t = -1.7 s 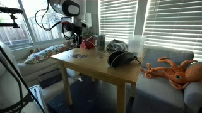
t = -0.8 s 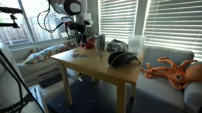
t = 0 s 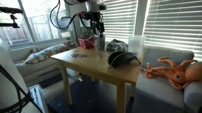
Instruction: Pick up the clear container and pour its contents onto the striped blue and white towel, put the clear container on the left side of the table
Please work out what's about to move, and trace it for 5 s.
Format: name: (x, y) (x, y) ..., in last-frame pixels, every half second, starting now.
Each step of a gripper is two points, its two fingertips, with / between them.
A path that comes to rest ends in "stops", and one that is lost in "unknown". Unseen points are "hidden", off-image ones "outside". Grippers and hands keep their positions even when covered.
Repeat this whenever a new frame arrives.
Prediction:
clear plastic container: (136, 46) (136, 46) (136, 46) (136, 46) (136, 46) (135, 44) (132, 38) (125, 30) (117, 26) (115, 28) (113, 29)
small dark item: (134, 53) (134, 53) (134, 53) (134, 53) (134, 53) (133, 52) (129, 46) (121, 37) (113, 32) (110, 32) (108, 31)
gripper: (101, 37)/(95, 35) (115, 31)/(106, 30) (131, 30)/(119, 32) (136, 36)/(125, 37) (133, 40)/(128, 40) (131, 38)/(130, 38) (128, 32)/(128, 32) (123, 21)/(122, 21) (117, 20)/(117, 19) (115, 23)/(115, 22) (116, 25)/(116, 24)

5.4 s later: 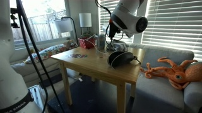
clear plastic container: (112, 30) (112, 30) (112, 29) (112, 29) (112, 29) (113, 24) (113, 21) (111, 18) (109, 19) (106, 24) (99, 31)
gripper: (115, 26)/(115, 26) (115, 26)/(115, 26) (114, 25)/(114, 25) (114, 25)/(114, 25) (114, 25)/(114, 25) (116, 21)/(116, 21) (116, 17)/(116, 16) (113, 13)/(113, 12) (109, 7)/(108, 6) (106, 15)/(105, 15) (99, 27)/(99, 27)

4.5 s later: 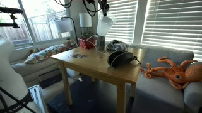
clear plastic container: (105, 24) (98, 31) (91, 38) (86, 41) (81, 41) (76, 41) (76, 41) (77, 43) stops
gripper: (105, 16)/(105, 16) (98, 28)/(98, 28) (90, 35)/(90, 34) (90, 35)/(90, 34) (84, 34)/(84, 34) (79, 35)/(79, 35) (78, 34)/(78, 34) (77, 36)/(77, 36) (76, 33)/(74, 34) (76, 16)/(72, 21) (94, 12)/(83, 17)

